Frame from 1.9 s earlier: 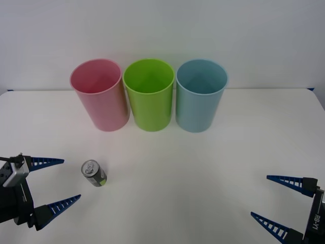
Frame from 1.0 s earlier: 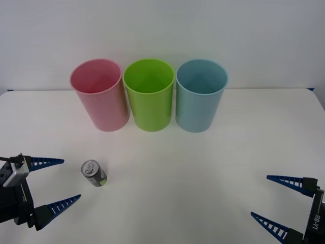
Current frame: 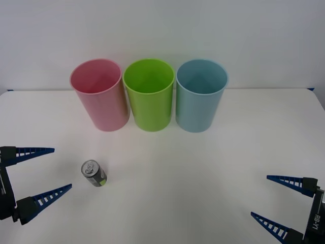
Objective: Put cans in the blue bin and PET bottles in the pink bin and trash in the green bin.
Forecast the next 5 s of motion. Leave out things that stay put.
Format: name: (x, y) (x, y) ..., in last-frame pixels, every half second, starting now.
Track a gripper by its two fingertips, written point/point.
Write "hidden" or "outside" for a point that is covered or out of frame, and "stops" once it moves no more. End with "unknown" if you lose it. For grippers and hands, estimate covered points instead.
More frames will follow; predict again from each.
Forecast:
robot's left gripper: (69, 185)/(53, 152) (62, 184)/(47, 153) (51, 182)/(38, 154) (40, 189)/(27, 162) (46, 202)/(32, 174) (54, 202)/(39, 177) (71, 197)/(56, 174) (88, 187)/(73, 165) (98, 185)/(83, 163) (105, 181)/(91, 160) (104, 170)/(101, 166)

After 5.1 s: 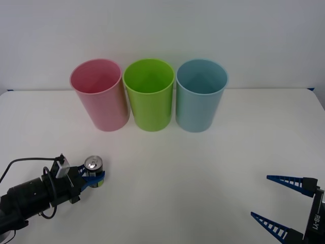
black drink can: (94, 172) (98, 173) (100, 173) (100, 161) (113, 136) (128, 104) (144, 79) (165, 63) (185, 54) (195, 55) (196, 63)
robot's left gripper: (104, 168)/(103, 167) (108, 169)/(107, 168) (111, 170)/(110, 168) (111, 157)/(109, 155) (125, 133)/(124, 131) (142, 101)/(140, 100) (155, 75)/(153, 73) (176, 60)/(174, 59) (198, 49)/(197, 48) (204, 56)/(203, 55) (204, 52)/(203, 51)

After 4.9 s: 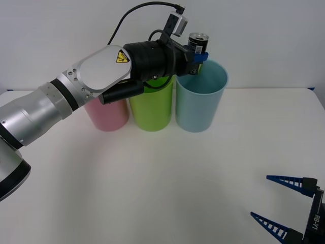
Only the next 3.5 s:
black drink can: (197, 54) (193, 87) hidden hidden hidden hidden hidden hidden
robot's left gripper: (205, 52)/(203, 51) (210, 56)/(196, 47) (218, 57)/(193, 43) (201, 56)/(179, 38) (157, 79)/(138, 57) (112, 105)/(96, 75) (84, 140)/(69, 108) (78, 167)/(61, 138)

